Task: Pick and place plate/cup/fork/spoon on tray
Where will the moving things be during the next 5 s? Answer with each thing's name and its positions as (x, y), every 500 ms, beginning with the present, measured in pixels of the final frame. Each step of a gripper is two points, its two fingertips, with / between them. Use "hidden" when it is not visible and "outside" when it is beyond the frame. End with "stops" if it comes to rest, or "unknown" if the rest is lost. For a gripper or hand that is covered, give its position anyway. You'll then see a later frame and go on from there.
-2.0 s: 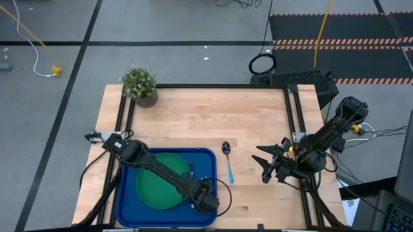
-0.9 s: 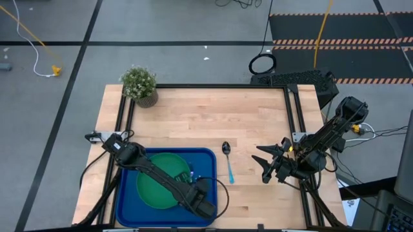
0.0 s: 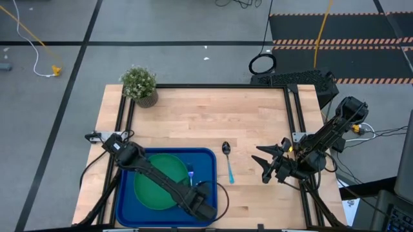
left gripper: (186, 185)/(194, 188) (187, 186)/(194, 189) (187, 188)/(195, 190) (188, 189)/(195, 191) (188, 190)/(194, 192) (187, 190)/(194, 192) (188, 189)/(194, 191) (189, 186)/(196, 189) (189, 180)/(199, 186) (189, 169)/(204, 178) (185, 169)/(206, 177)
right gripper: (256, 147)/(252, 155) (256, 147)/(252, 155) (256, 147)/(252, 155) (256, 147)/(252, 155) (256, 147)/(252, 155) (256, 147)/(252, 155) (256, 147)/(252, 155) (256, 147)/(251, 156) (254, 145)/(249, 153) (240, 150)/(237, 159) (228, 160)/(223, 168)

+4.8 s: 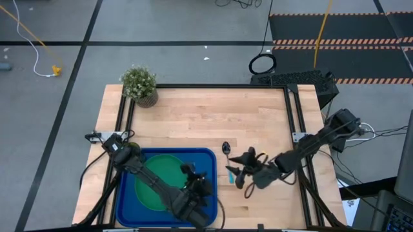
spoon with light blue handle: (228, 162) (228, 162) (228, 162) (228, 162) (228, 162) (228, 162) (229, 164) (231, 174) (219, 179) (207, 183) (195, 188)
left gripper: (188, 164)/(206, 173) (180, 178)/(204, 185) (188, 190)/(211, 202) (192, 193)/(208, 202) (195, 192)/(202, 198) (197, 192)/(197, 194) (194, 197)/(194, 198) (187, 195)/(187, 197) (183, 197)/(183, 198) (180, 198)/(180, 200) (177, 200)/(177, 202)
right gripper: (228, 159)/(225, 166) (228, 163)/(221, 171) (232, 163)/(224, 170) (232, 164)/(225, 169) (232, 165)/(227, 168) (231, 166)/(228, 168) (231, 167)/(228, 168) (232, 177)/(230, 179) (220, 180)/(218, 181) (208, 182)/(206, 184) (196, 184)/(194, 186)

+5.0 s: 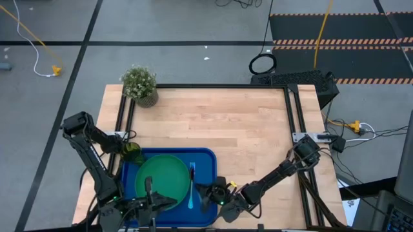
spoon with light blue handle: (195, 188) (192, 186) (196, 186) (197, 189) (200, 180) (203, 182) (205, 184) stops
left gripper: (177, 200)/(177, 202) (177, 200)/(177, 202) (177, 200)/(177, 202) (177, 200)/(177, 202) (177, 200)/(177, 202) (176, 200)/(176, 202) (176, 200)/(176, 202) (176, 200)/(176, 202) (176, 200)/(176, 202) (175, 197)/(175, 199) (173, 190)/(173, 192)
right gripper: (196, 184)/(194, 186) (192, 184)/(190, 186) (196, 183)/(194, 185) (197, 187)/(195, 189) (202, 182)/(199, 184) (204, 185)/(201, 187) (206, 187)/(203, 189) (206, 187)/(203, 189) (206, 187)/(203, 190) (207, 188)/(202, 191) (207, 189)/(201, 194)

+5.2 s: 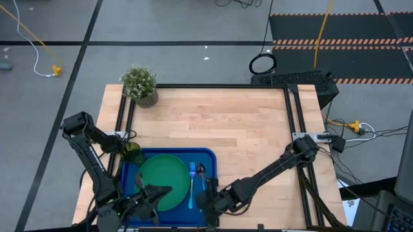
left gripper: (172, 187)/(172, 189) (170, 182)/(171, 184) (172, 176)/(172, 178) (175, 170)/(176, 172) (177, 166)/(178, 168) stops

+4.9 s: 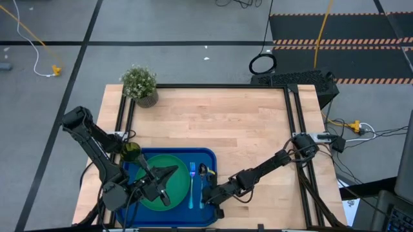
left gripper: (177, 166)/(178, 168) (181, 169)/(181, 171) (188, 164)/(188, 166) (198, 152)/(198, 154) (200, 145)/(200, 146) (193, 140)/(193, 142) (183, 138)/(183, 139) (178, 138)/(178, 139) (175, 136)/(175, 138) (169, 135)/(169, 137) (165, 135)/(165, 137)
right gripper: (205, 190)/(201, 194) (208, 191)/(206, 194) (220, 181)/(219, 183) (238, 163)/(237, 164) (248, 154)/(248, 155) (251, 152)/(251, 153) stops

